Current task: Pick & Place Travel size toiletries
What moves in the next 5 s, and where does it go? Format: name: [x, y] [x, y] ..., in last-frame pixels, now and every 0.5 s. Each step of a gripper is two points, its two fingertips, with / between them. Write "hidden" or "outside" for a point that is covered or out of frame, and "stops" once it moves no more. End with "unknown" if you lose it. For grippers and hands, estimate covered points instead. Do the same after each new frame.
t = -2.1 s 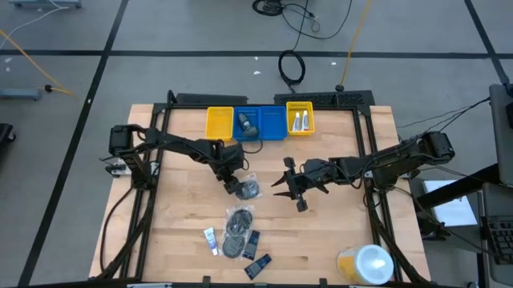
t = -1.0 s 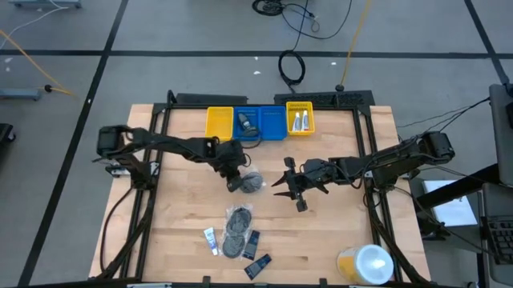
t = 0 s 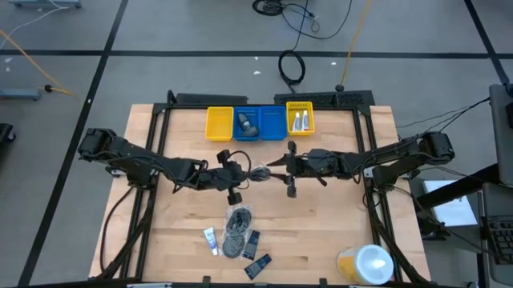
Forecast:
dark round pad in clear wrapper: [260, 174] [260, 173] [260, 172] [261, 171] [264, 160] [271, 137] [274, 124] [273, 121] [272, 123] stops
robot's left gripper: [249, 175]/[249, 175] [252, 173]/[252, 173] [253, 173]/[253, 173] [253, 172]/[253, 173] [246, 169]/[249, 177] [247, 171]/[250, 179] [251, 170]/[254, 178] [251, 169]/[254, 177] [251, 169]/[254, 177] [251, 169]/[254, 177] [244, 191]/[245, 198]
robot's right gripper: [267, 173]/[267, 165] [268, 173]/[268, 166] [268, 172]/[268, 169] [268, 172]/[268, 171] [269, 164]/[269, 163] [277, 134]/[277, 133] [279, 120]/[280, 119] [277, 120]/[277, 120] [276, 119]/[279, 116] [275, 119]/[279, 116] [266, 138]/[268, 132]

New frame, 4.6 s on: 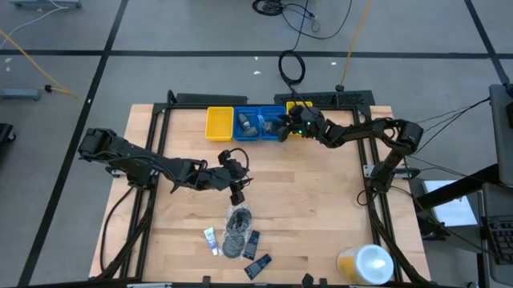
dark round pad in clear wrapper: [240, 218] [240, 218] [240, 218] [240, 218] [241, 218] [241, 218] [241, 218] [241, 218] [245, 217] [240, 190] [248, 182]
robot's left gripper: [250, 171]/[253, 179] [234, 195]/[236, 202] [224, 198]/[227, 204] [226, 203]/[230, 207] [227, 202]/[230, 205] [233, 209]/[236, 212] [232, 211]/[234, 214] [233, 213]/[233, 213] [240, 207]/[240, 207] [241, 187]/[241, 187] [244, 179]/[244, 179]
robot's right gripper: [273, 120]/[277, 117] [266, 146]/[268, 139] [265, 172]/[265, 164] [265, 179]/[265, 171] [265, 180]/[265, 172] [266, 180]/[265, 172] [266, 180]/[265, 172] [266, 180]/[265, 172] [266, 180]/[265, 172] [265, 180]/[265, 172] [264, 175]/[264, 167]

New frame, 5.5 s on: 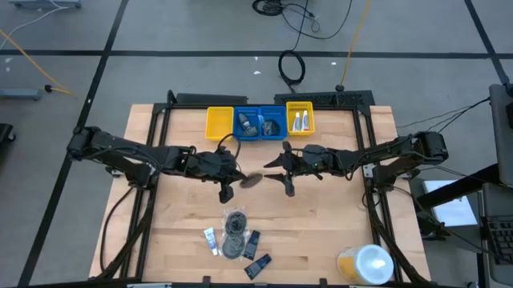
dark round pad in clear wrapper: [252, 180] [254, 174] [255, 174] [259, 172] [261, 171] [261, 171] [262, 165] [273, 128] [280, 113] stops
robot's left gripper: [246, 177]/[246, 177] [252, 173]/[252, 173] [252, 173]/[252, 173] [254, 170]/[254, 170] [254, 166]/[254, 166] [254, 165]/[254, 165] [250, 159]/[251, 162] [246, 163]/[249, 170] [248, 160]/[250, 168] stops
robot's right gripper: [264, 175]/[264, 167] [264, 175]/[264, 167] [263, 166]/[264, 158] [263, 173]/[262, 165] [264, 175]/[262, 167] [264, 173]/[264, 172] [264, 166]/[264, 165] [273, 133]/[273, 132] [284, 116]/[285, 116] [281, 115]/[281, 114] [279, 118]/[280, 117]

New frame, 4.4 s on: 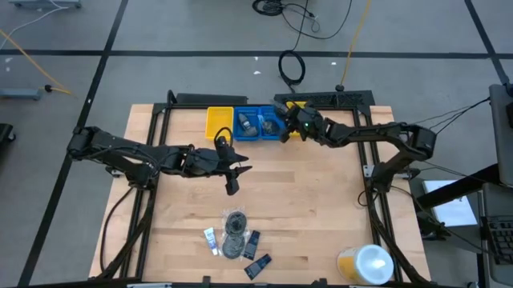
dark round pad in clear wrapper: [280, 109] [280, 111] [280, 113] [277, 116] [274, 119] [271, 122] stops
robot's left gripper: [250, 159]/[252, 166] [250, 159]/[252, 166] [250, 159]/[252, 166] [250, 159]/[252, 166] [250, 159]/[252, 167] [231, 175]/[234, 181] [223, 195]/[226, 199] [214, 209]/[218, 211] [218, 215]/[222, 218] [223, 218]/[226, 220] [227, 218]/[227, 218]
robot's right gripper: [281, 115]/[282, 114] [280, 119]/[280, 118] [280, 116]/[281, 115] [277, 118]/[281, 114] [273, 119]/[277, 115] [261, 141]/[263, 136] [257, 157]/[258, 151] stops

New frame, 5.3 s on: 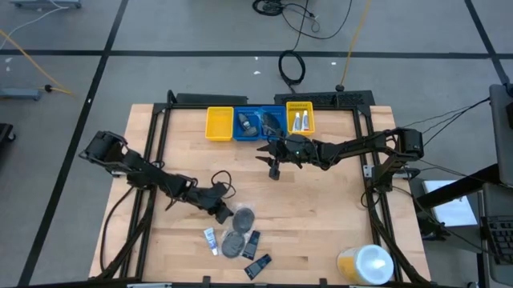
dark round pad in clear wrapper: [243, 219] [239, 202] [236, 185] [237, 179] [239, 177] [242, 178] [245, 180] [247, 179] [248, 177] [248, 176] [250, 170]
robot's left gripper: [233, 215]/[233, 215] [233, 201]/[233, 201] [231, 186]/[231, 186] [235, 179]/[235, 179] [236, 177]/[236, 177] [239, 176]/[239, 176] [242, 182]/[242, 182] [242, 179]/[242, 179] [243, 177]/[243, 177] [241, 173]/[241, 174] [236, 164]/[237, 170]
robot's right gripper: [256, 157]/[257, 151] [256, 157]/[257, 151] [255, 165]/[255, 158] [254, 172]/[252, 165] [255, 176]/[252, 170] [254, 173]/[252, 167] [254, 171]/[252, 165] [255, 176]/[253, 170] [255, 178]/[253, 174] [254, 176]/[254, 175] [255, 172]/[255, 171]

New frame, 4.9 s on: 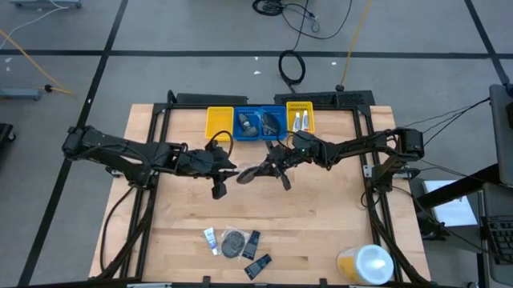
dark round pad in clear wrapper: [248, 174] [256, 153] [265, 134] [275, 114] [276, 113] [274, 116] [273, 118] [272, 121] stops
robot's left gripper: [238, 167]/[239, 172] [230, 160]/[232, 166] [235, 161]/[237, 167] [239, 161]/[241, 167] [240, 161]/[243, 167] [240, 161]/[243, 167] [240, 161]/[242, 168] [240, 162]/[242, 168] [236, 183]/[238, 189] [222, 207]/[224, 211] [220, 216]/[222, 219]
robot's right gripper: [254, 174]/[254, 173] [261, 154]/[261, 153] [274, 123]/[274, 122] [282, 117]/[282, 116] [280, 116]/[281, 115] [280, 120]/[280, 119] [278, 119]/[282, 116] [270, 120]/[274, 117] [262, 139]/[265, 135] [261, 156]/[263, 150] [263, 157]/[264, 152]

